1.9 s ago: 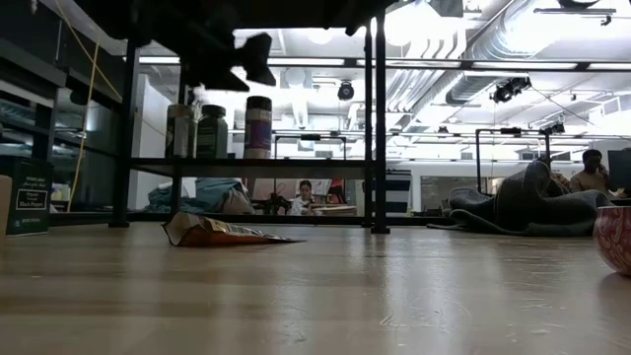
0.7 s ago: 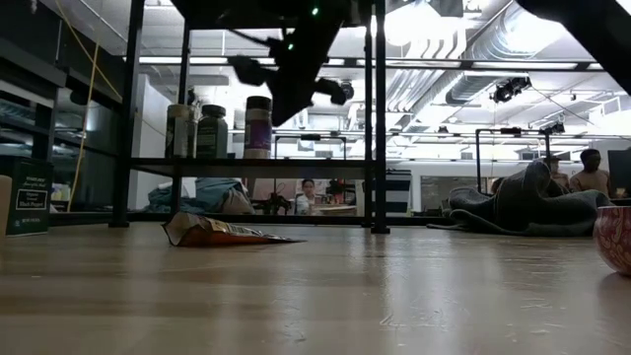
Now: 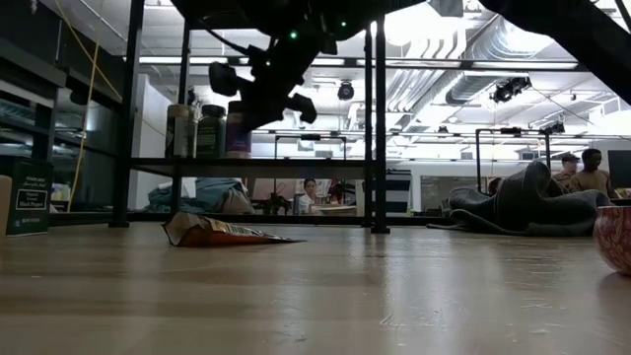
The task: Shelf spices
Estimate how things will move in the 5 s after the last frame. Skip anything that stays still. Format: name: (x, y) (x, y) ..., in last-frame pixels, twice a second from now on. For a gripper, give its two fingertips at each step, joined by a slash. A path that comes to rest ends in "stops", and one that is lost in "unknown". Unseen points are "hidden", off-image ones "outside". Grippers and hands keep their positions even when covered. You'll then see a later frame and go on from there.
green black pepper tin: (24, 196) (24, 196) (24, 196) (24, 196) (24, 196) (24, 196) (24, 196) (38, 194) (75, 188) (150, 160) (259, 117)
robot's left gripper: outside outside (200, 15)/outside (43, 124)/(93, 91) outside/(53, 83) outside/(60, 127) outside/(58, 152) outside/(54, 182) (6, 186)/(57, 188) (138, 162)/(156, 156) (268, 78)/(278, 72)
robot's right gripper: (242, 129)/(242, 129) (268, 84)/(268, 84) (340, 36)/(340, 36) (358, 31)/(358, 31) (351, 33)/(351, 33) (343, 34)/(343, 34) (343, 34)/(343, 34) (343, 34)/(343, 34) (343, 34)/(343, 34) (368, 31)/(368, 31) (391, 12)/(391, 12)

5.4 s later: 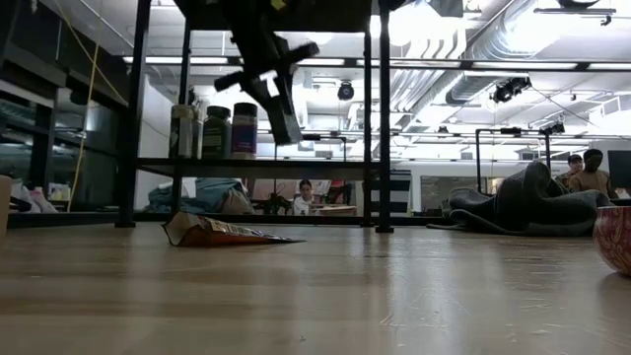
green black pepper tin: (283, 121) (286, 138) stops
orange taco mix pouch: (227, 232) (227, 232) (227, 232) (227, 232) (227, 232) (227, 232) (227, 232) (227, 232) (227, 232) (237, 231) (267, 190)
robot's left gripper: (277, 116)/(288, 112) (280, 116)/(297, 112) (286, 75)/(300, 69) (208, 40)/(208, 40) (117, 75)/(117, 75) (113, 84)/(113, 84) (149, 164)/(149, 164) (157, 202)/(141, 200) (204, 187)/(164, 193) (226, 215)/(191, 237) (229, 208)/(228, 209)
robot's right gripper: (391, 9)/(391, 9) (391, 9)/(391, 9) (390, 9)/(390, 9) (385, 7)/(385, 7) (378, 22)/(378, 22) (285, 50)/(286, 51) (375, 114)/(372, 118) (426, 66)/(421, 68) (520, 61)/(535, 82) (528, 77)/(542, 95) (512, 69)/(527, 90)

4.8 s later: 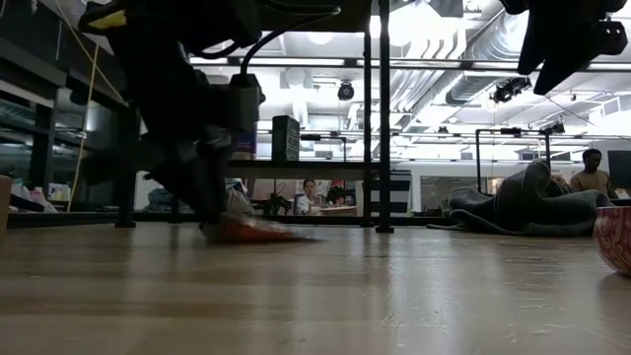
orange taco mix pouch: (252, 230) (289, 129) hidden hidden hidden hidden (317, 32) (312, 96) (317, 119) (318, 125) (318, 126)
robot's left gripper: (225, 216)/(217, 223) (244, 120)/(243, 120) outside outside outside outside (179, 41)/(183, 30) (161, 58)/(164, 44) (143, 45)/(142, 28) (149, 41)/(149, 24) (152, 41)/(153, 24)
robot's right gripper: (524, 77)/(538, 94) (443, 23)/(458, 56) outside outside outside outside outside (309, 96)/(309, 96) (327, 110)/(327, 110) (325, 109)/(328, 109) (319, 107)/(336, 107)

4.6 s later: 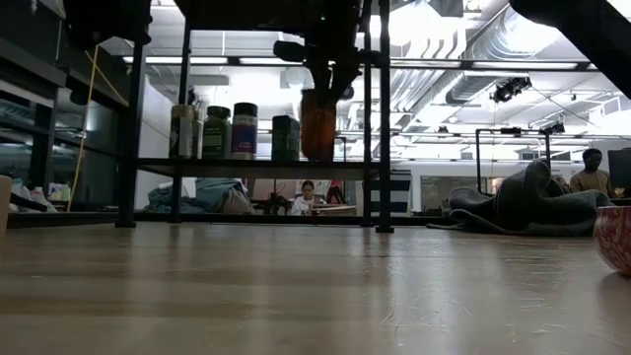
robot's left gripper: (150, 41)/(151, 24) (152, 42)/(153, 24) (156, 42)/(157, 26) (159, 42)/(162, 27) (175, 10)/outside (186, 35)/(188, 15) (234, 95)/(234, 88) (236, 113)/(235, 113) (205, 174)/(205, 174) (204, 170)/(204, 170) (186, 103)/(186, 103)
robot's right gripper: (323, 109)/(330, 109) (319, 105)/(336, 104) (316, 98)/(333, 97) (308, 72)/(324, 73) (283, 19)/(296, 27) outside (366, 70)/(375, 89) (407, 135)/(407, 135) (417, 164)/(417, 164) (420, 167)/(420, 167) (455, 132)/(455, 132)

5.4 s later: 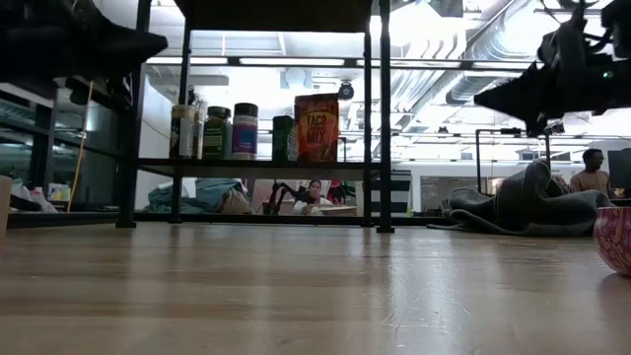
robot's left gripper: (167, 42)/(167, 41) (159, 80)/(159, 80) (159, 80)/(159, 80) (159, 81)/(159, 81) (163, 110)/(163, 110) (163, 114)/(163, 114) (163, 114)/(163, 113) (163, 113)/(163, 113) (163, 112)/(163, 112) (159, 86)/(159, 86) (155, 85)/(155, 85)
robot's right gripper: (472, 102)/(472, 102) (485, 75)/(485, 75) (485, 83)/(485, 83) (504, 75)/(504, 75) (483, 100)/(483, 100) (483, 93)/(483, 93) (495, 89)/(495, 89) (489, 97)/(489, 97) stops

